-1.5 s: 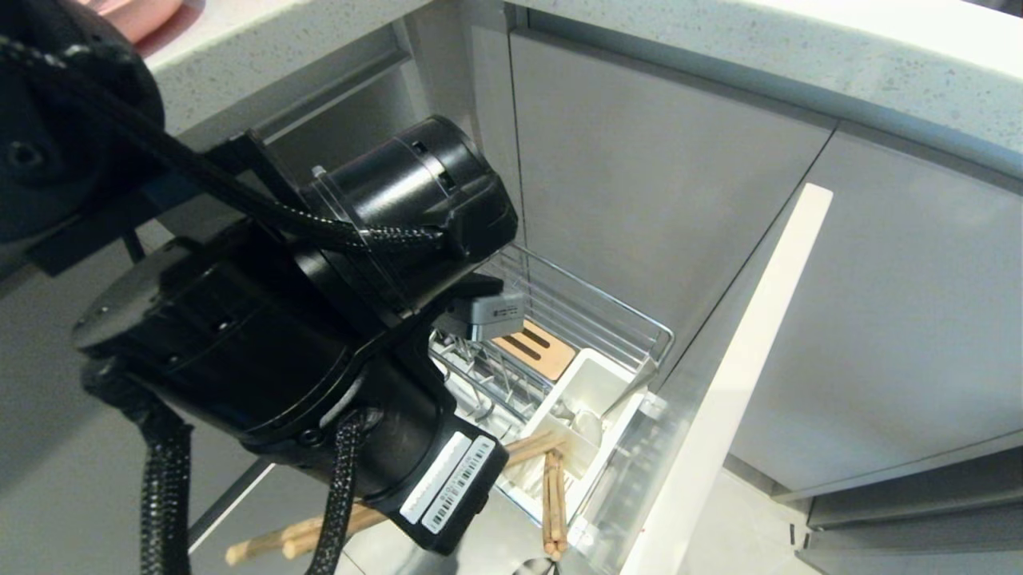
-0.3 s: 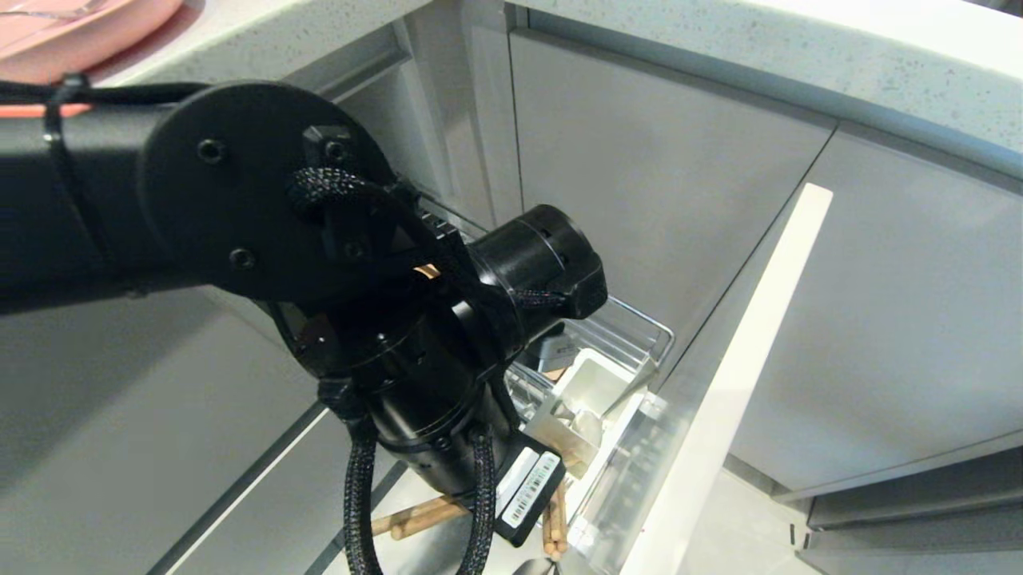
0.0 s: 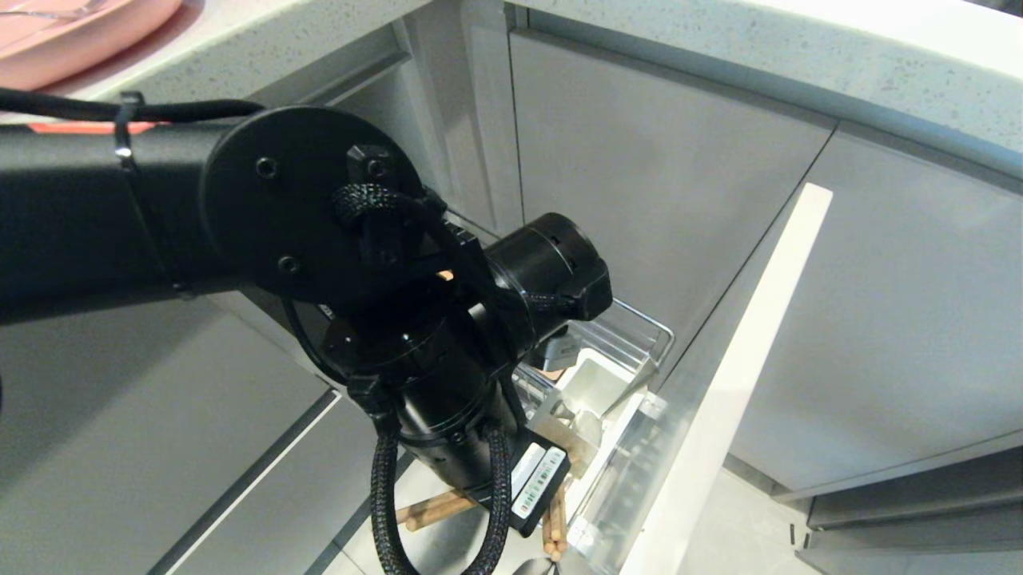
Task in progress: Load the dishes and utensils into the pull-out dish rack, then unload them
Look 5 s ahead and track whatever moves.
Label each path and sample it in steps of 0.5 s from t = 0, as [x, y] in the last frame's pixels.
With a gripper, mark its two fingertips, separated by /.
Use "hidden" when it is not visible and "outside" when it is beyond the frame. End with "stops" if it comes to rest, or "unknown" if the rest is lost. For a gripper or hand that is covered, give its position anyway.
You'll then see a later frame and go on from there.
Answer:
wooden chopsticks: [484, 492] [497, 487] [509, 483] [519, 478] [528, 476] stops
robot's left gripper: [511, 502]/[523, 511] [517, 498]/[529, 506] [519, 497]/[530, 505] [500, 481]/[551, 520] [480, 462]/[558, 520] [449, 433]/[534, 492] [429, 396]/[432, 398] [336, 162]/[338, 162] outside outside outside

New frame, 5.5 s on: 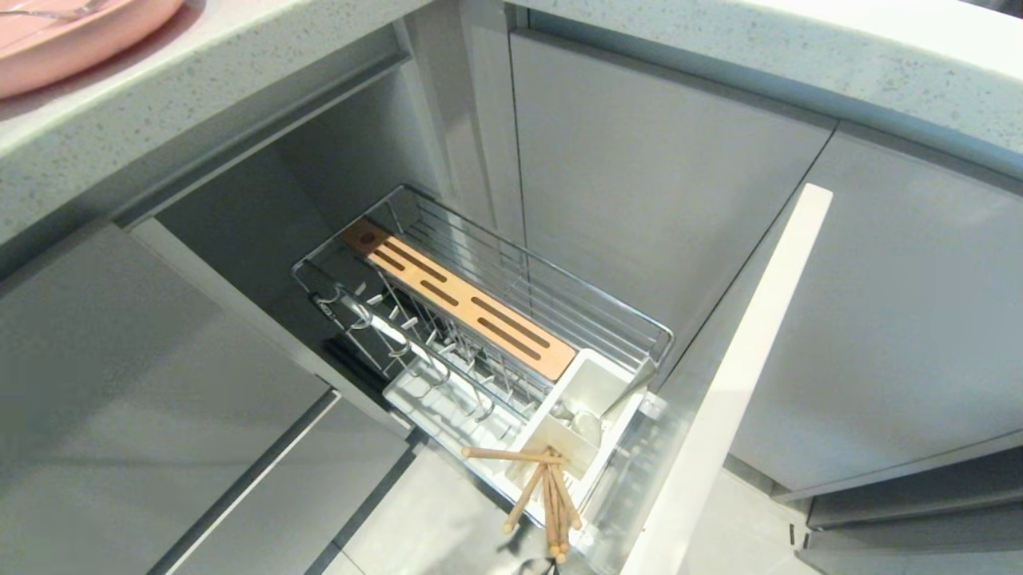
robot's left gripper: outside outside outside outside outside outside outside outside outside outside/[13, 62] outside/[29, 64]

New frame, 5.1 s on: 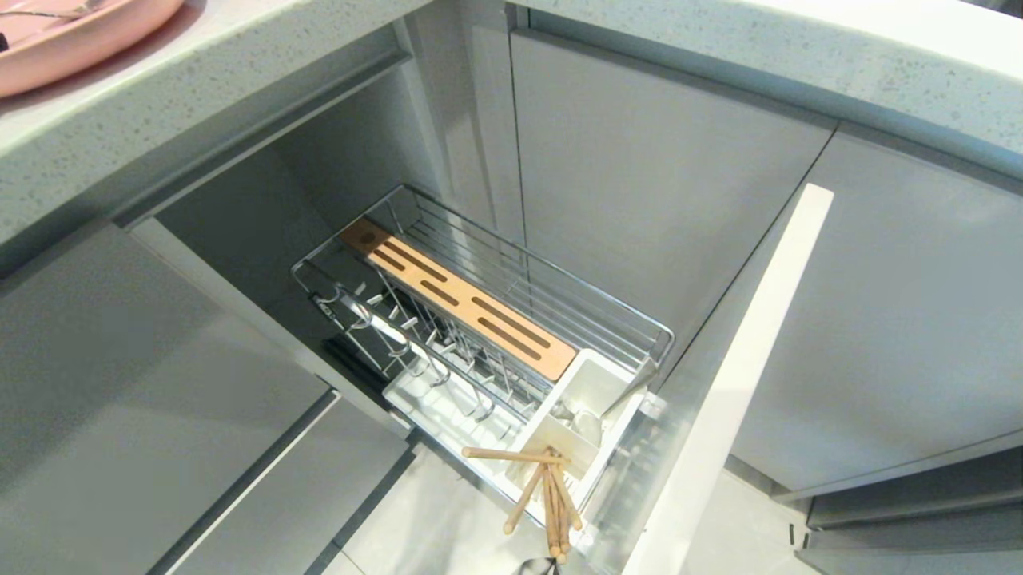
metal fork: [35, 13] [36, 13] [38, 13] [35, 11] hidden hidden hidden hidden [237, 229] [359, 280] [456, 331]
robot's left gripper: outside/[30, 65] outside/[20, 65] outside outside outside outside outside outside [189, 237]/[187, 234] [377, 303]/[380, 302] [486, 355]/[491, 356]

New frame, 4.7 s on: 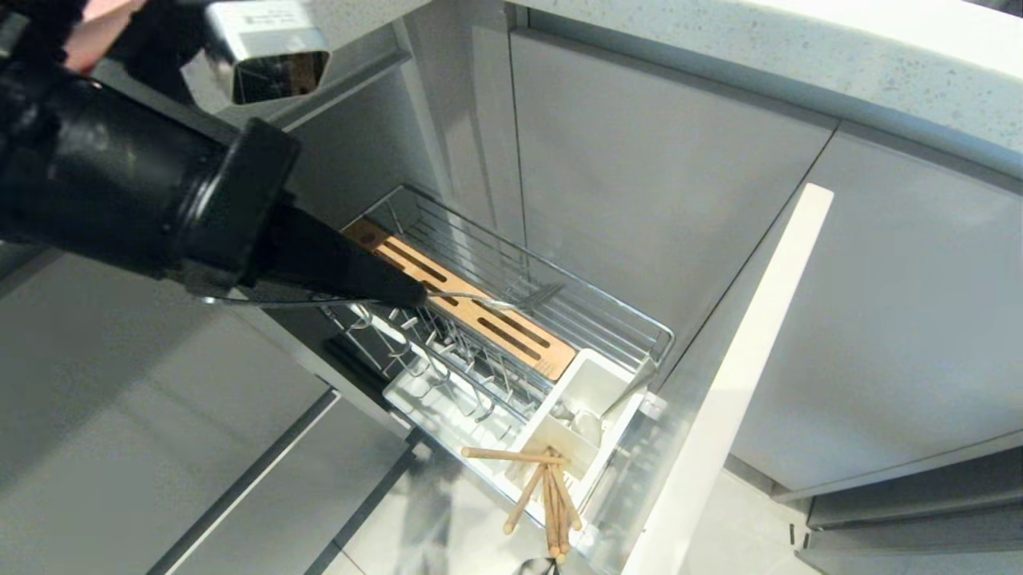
metal fork: [400, 297] [483, 349] [516, 389] [528, 414] [543, 418] [548, 419] stops
robot's left gripper: [422, 311]/[426, 311] [507, 369]/[512, 370] [531, 402]/[537, 403] [549, 431]/[554, 433] [565, 436]/[570, 437] [569, 431]/[573, 432] [575, 434]/[579, 435] [565, 435]/[591, 441] [543, 424]/[615, 442] [510, 388]/[605, 408] [507, 347]/[526, 349]

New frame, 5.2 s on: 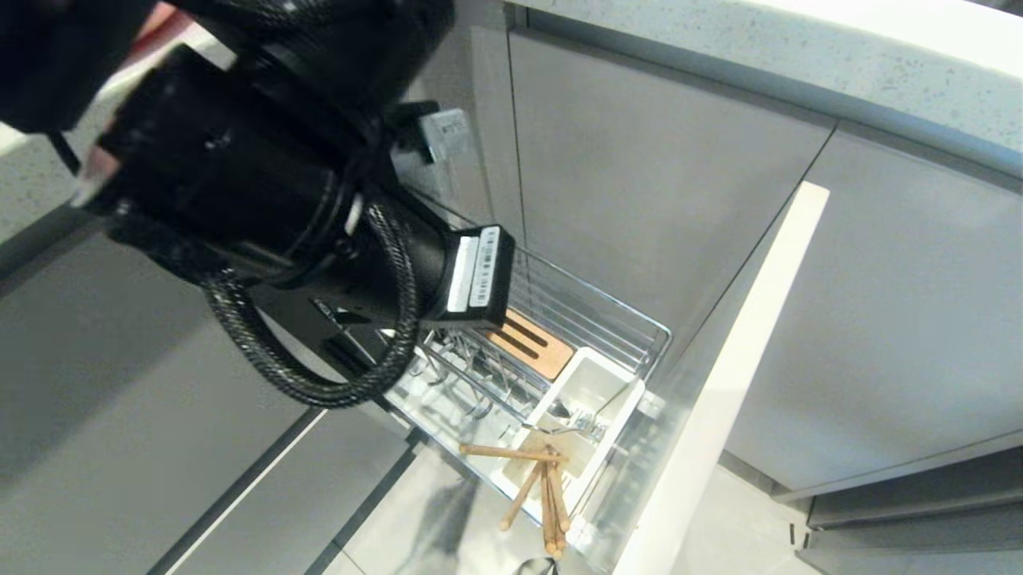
robot's left gripper: [501, 329]/[503, 329] [397, 130]/[399, 129] outside outside outside outside outside outside outside outside outside

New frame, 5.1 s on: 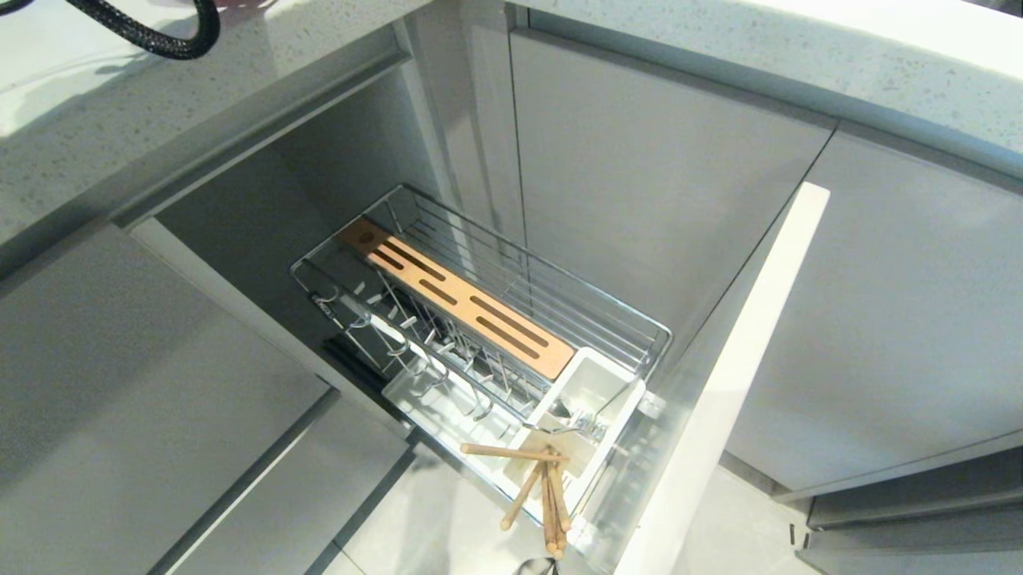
pink plate: hidden hidden hidden hidden [408, 16] [447, 90] [512, 214] [518, 260] [510, 266] [501, 257] [494, 251]
robot's left gripper: outside outside outside outside outside [515, 10]/[516, 7] [554, 142]/[555, 139] [552, 206]/[552, 204] [542, 213]/[543, 211] [524, 210]/[524, 208] [503, 185]/[503, 183]

